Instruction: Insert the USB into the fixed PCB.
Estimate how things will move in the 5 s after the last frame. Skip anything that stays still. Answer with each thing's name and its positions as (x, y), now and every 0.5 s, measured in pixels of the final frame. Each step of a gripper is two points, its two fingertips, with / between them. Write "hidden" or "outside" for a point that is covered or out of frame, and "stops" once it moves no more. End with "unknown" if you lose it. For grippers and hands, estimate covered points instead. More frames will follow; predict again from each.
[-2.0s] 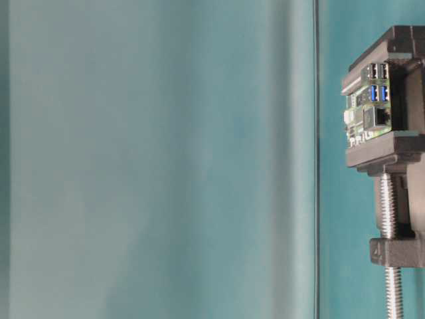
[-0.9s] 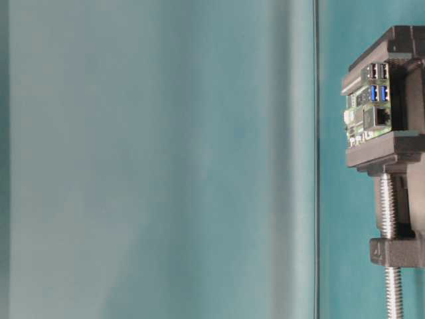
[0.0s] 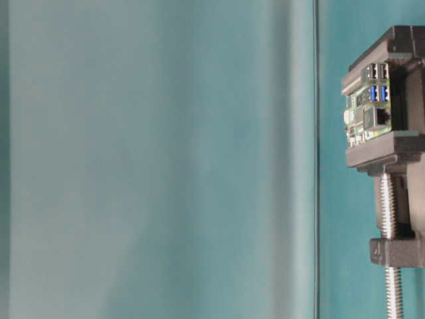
right gripper: outside (408, 50)/(417, 58) (418, 50)/(424, 58) (418, 48)/(424, 56) (417, 53)/(423, 61) (415, 60)/(422, 68) (405, 63)/(412, 72) (396, 67)/(403, 75) (393, 68)/(400, 77) (390, 70)/(397, 78) (389, 69)/(396, 78)

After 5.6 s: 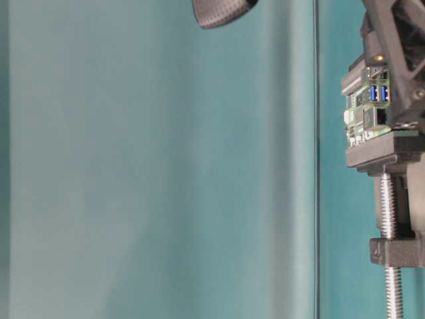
right gripper: (388, 69)/(396, 78) (388, 70)/(395, 79) (388, 71)/(396, 80) (387, 74)/(394, 83) (382, 76)/(389, 84) (378, 75)/(385, 84) (381, 72)/(388, 81) (379, 74)/(386, 82) (377, 75)/(384, 84) stops

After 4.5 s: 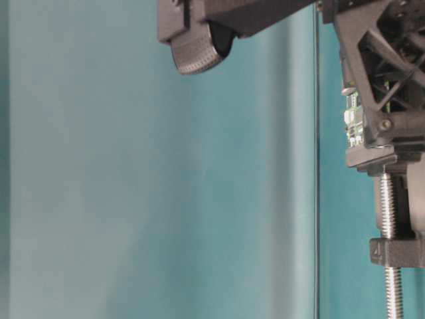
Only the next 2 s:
right gripper: (376, 76)/(383, 84) (375, 76)/(383, 85) (377, 76)/(384, 84) (374, 72)/(389, 89) (379, 64)/(402, 87)

